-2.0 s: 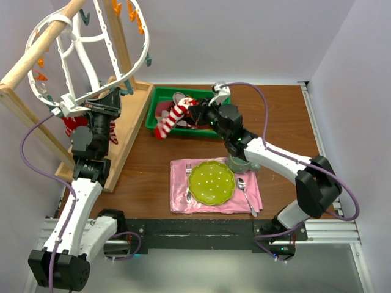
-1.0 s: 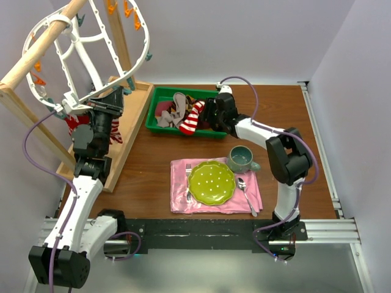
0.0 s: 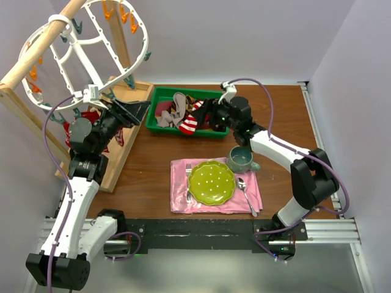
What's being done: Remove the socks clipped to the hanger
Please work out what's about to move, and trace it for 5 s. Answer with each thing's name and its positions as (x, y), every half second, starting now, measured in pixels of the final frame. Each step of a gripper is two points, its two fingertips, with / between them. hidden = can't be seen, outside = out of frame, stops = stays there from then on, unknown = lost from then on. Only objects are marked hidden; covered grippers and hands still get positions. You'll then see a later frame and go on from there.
white round clip hanger: (85, 52) (85, 53) (86, 53) (86, 53) (87, 53) (86, 54) (86, 48) (82, 54) (77, 55) stops
red and white striped sock: (115, 129) (107, 139) (102, 138) (100, 135) (104, 132) (123, 118) (139, 104) (154, 104) (154, 104) (155, 106) (156, 108)
red sock with white pattern: (93, 127) (85, 128) (80, 130) (80, 130) (83, 130) (89, 128) (98, 128) (118, 129) (116, 120) (117, 126) (117, 125)
red sock with white pattern: (74, 136) (68, 135) (66, 135) (64, 135) (65, 133) (70, 132) (78, 137) (104, 148) hidden (104, 139) (105, 141)
robot's left gripper: (139, 102)/(149, 101) (135, 104)/(146, 109) (116, 101)/(130, 105) (106, 99)/(121, 102) (103, 102)/(118, 104) (110, 109)/(124, 110) (116, 113)/(128, 112) (107, 118)/(117, 112) (114, 111)/(124, 105) (119, 104)/(130, 98) (118, 97)/(128, 91)
robot's right gripper: (191, 113)/(204, 111) (142, 139)/(153, 129) (109, 146)/(121, 134) (94, 151)/(107, 140) (109, 143)/(109, 143) (134, 124)/(134, 124) (156, 110)/(156, 110) (167, 115)/(167, 115) (169, 116)/(169, 116) (170, 119)/(170, 119) (171, 121)/(171, 121)

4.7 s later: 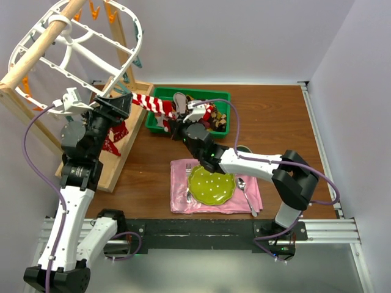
white round clip hanger: (76, 54) (76, 53) (78, 53) (81, 53) (82, 52) (85, 51) (81, 54) stops
red and white striped sock: (156, 107) (156, 108) (153, 111) (149, 115) (149, 119) (158, 130) (170, 128) (188, 115) (204, 97) (192, 111) (193, 111)
red sock with white pattern: (116, 122) (118, 128) (115, 128) (112, 129) (109, 128) (109, 132) (113, 134) (116, 131) (115, 123) (109, 125) (107, 127)
red sock with white pattern: (107, 139) (104, 143) (101, 144) (97, 144) (95, 145) hidden hidden (103, 145) (103, 140) (94, 142) (92, 142)
robot's left gripper: (119, 100)/(130, 94) (115, 96)/(125, 89) (111, 95)/(120, 88) (107, 99)/(116, 91) (108, 97)/(114, 91) (110, 93)/(112, 91) (109, 99)/(120, 92) (118, 112)/(131, 109) (122, 117)/(135, 116) (125, 119)/(139, 119) (125, 119)/(138, 118)
robot's right gripper: (170, 120)/(170, 120) (171, 122)/(171, 122) (166, 129)/(166, 129) (166, 130)/(166, 130) (165, 131)/(165, 131) (174, 133)/(174, 133) (177, 130)/(177, 130) (191, 113)/(191, 113) (213, 93)/(213, 93) (192, 111)/(192, 111) (192, 108)/(200, 109)

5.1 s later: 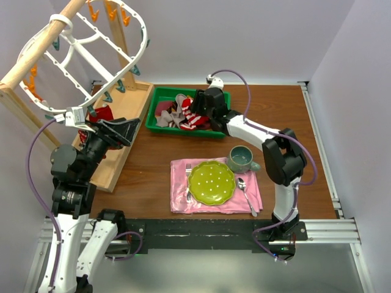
red sock with white pattern: (106, 127) (102, 132) (99, 132) (96, 134) (99, 133) (111, 131) (122, 127) (139, 117) (145, 111) (145, 111) (141, 115)
red sock with white pattern: (90, 142) (84, 142) (81, 141) (77, 143) (75, 142) hidden (84, 151) hidden (104, 134) (110, 141) (105, 145)
robot's left gripper: (125, 118)/(138, 118) (124, 116)/(138, 117) (121, 111)/(134, 114) (119, 107)/(132, 111) (117, 106)/(131, 111) (117, 110)/(130, 114) (122, 113)/(136, 118) (123, 114)/(135, 116) (114, 112)/(123, 108) (116, 112)/(124, 105) (110, 111)/(117, 103)
robot's right gripper: (192, 105)/(201, 106) (190, 118)/(204, 117) (136, 139)/(147, 128) (98, 149)/(109, 135) (96, 141)/(97, 140) (114, 134)/(114, 134) (127, 132)/(127, 132) (148, 118)/(148, 118) (158, 115)/(158, 115) (157, 114)/(157, 114) (154, 117)/(154, 117)

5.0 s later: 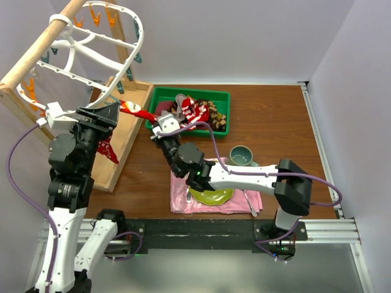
red sock with white pattern: (141, 114) (141, 124) (134, 128) (133, 128) (138, 125) (142, 127) (146, 127) (146, 127) (145, 128) (143, 130) (141, 133)
red sock with white pattern: (105, 145) (111, 143) (108, 142) (104, 146) (107, 144) (112, 139) (112, 138) (114, 140) (112, 138) (109, 142) (108, 145)
robot's left gripper: (110, 111)/(117, 103) (107, 110)/(114, 101) (106, 111)/(116, 101) (103, 115)/(118, 107) (106, 114)/(121, 108) (108, 111)/(122, 106) (114, 106)/(127, 102) (117, 102)/(128, 97) (117, 100)/(128, 95) (114, 104)/(125, 100) (113, 109)/(122, 107)
robot's right gripper: (154, 117)/(154, 117) (148, 129)/(148, 129) (143, 131)/(143, 131) (140, 132)/(140, 132) (143, 135)/(143, 135) (152, 132)/(152, 132) (153, 134)/(153, 134) (153, 133)/(153, 133) (152, 135)/(152, 135) (150, 137)/(150, 137) (148, 141)/(148, 141)

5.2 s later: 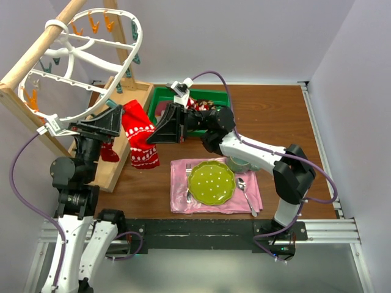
red sock with white pattern: (140, 135) (140, 140) (141, 145) (142, 146) (143, 145) (147, 142) (163, 118) (186, 103) (188, 114) stops
red sock with white pattern: (108, 146) (106, 145) (104, 143) (105, 145) (107, 147) (110, 143) (105, 149) (104, 148) (100, 145) stops
robot's left gripper: (111, 107)/(120, 105) (112, 100)/(115, 99) (110, 98)/(113, 97) (105, 103)/(116, 98) (109, 110)/(123, 105) (110, 116)/(126, 111) (121, 120)/(138, 121) (128, 121)/(144, 126) (129, 120)/(146, 126) (129, 120)/(145, 125) (126, 117)/(143, 124)
robot's right gripper: (146, 141)/(146, 141) (145, 141)/(145, 141) (143, 142)/(143, 142) (143, 140)/(143, 140) (142, 140)/(142, 140) (144, 139)/(144, 139) (164, 104)/(164, 104) (184, 99)/(184, 99) (182, 115)/(185, 115) (183, 110)/(191, 111) (187, 112)/(200, 111)

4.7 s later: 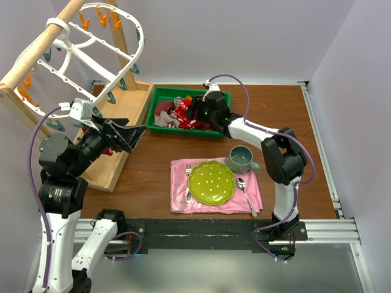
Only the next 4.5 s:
red sock with white pattern: (98, 144) (97, 145) (97, 149) hidden hidden hidden hidden (123, 124) (131, 117) (134, 118)
robot's left gripper: (128, 119)/(145, 125) (122, 114)/(140, 121) (120, 113)/(138, 120) (108, 121)/(128, 126) (103, 123)/(123, 127) (102, 125)/(123, 128) (104, 129)/(125, 132) (100, 128)/(119, 128) (96, 130)/(112, 122) (99, 127)/(112, 118)
robot's right gripper: (185, 113)/(196, 113) (168, 119)/(181, 114) (117, 152)/(129, 141) (88, 157)/(104, 143) (81, 153)/(99, 140) (94, 143)/(100, 139) (111, 130)/(112, 130) (126, 125)/(126, 125) (134, 119)/(135, 118) (137, 120)/(138, 120)

